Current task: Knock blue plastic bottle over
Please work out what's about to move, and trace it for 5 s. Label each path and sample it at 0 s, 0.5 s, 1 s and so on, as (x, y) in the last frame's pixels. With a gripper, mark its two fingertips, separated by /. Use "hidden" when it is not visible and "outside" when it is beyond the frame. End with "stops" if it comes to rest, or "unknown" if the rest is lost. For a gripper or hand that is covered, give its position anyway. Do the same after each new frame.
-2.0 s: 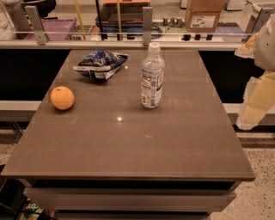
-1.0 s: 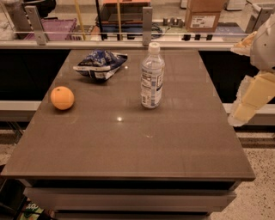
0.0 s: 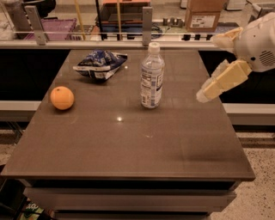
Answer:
robot gripper with yellow fingers: (200, 97)/(212, 39) (184, 92)/(198, 37) (178, 88)/(193, 37) (173, 90)/(188, 45) (165, 94)/(181, 54) (154, 97)/(170, 56) (144, 98)/(158, 57) (140, 91)/(152, 63) (139, 85)/(147, 67) (138, 84)/(146, 68) (137, 83)/(145, 68)

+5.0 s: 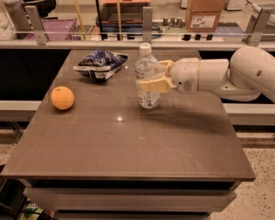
clear plastic water bottle: (147, 78) (154, 73) (164, 67) (171, 70) (178, 73) (184, 79) (187, 82) (181, 84) (171, 86) (170, 93) (168, 100)
robot gripper with yellow fingers: (137, 83)/(145, 68) (144, 79)/(151, 63) (153, 73)/(161, 57) (160, 76)/(167, 60) (167, 78)/(174, 62) (171, 85)/(176, 69) (173, 88)/(177, 73) (167, 90)/(171, 75) (159, 93)/(163, 78) (157, 99)/(161, 84) (155, 106)/(159, 91)

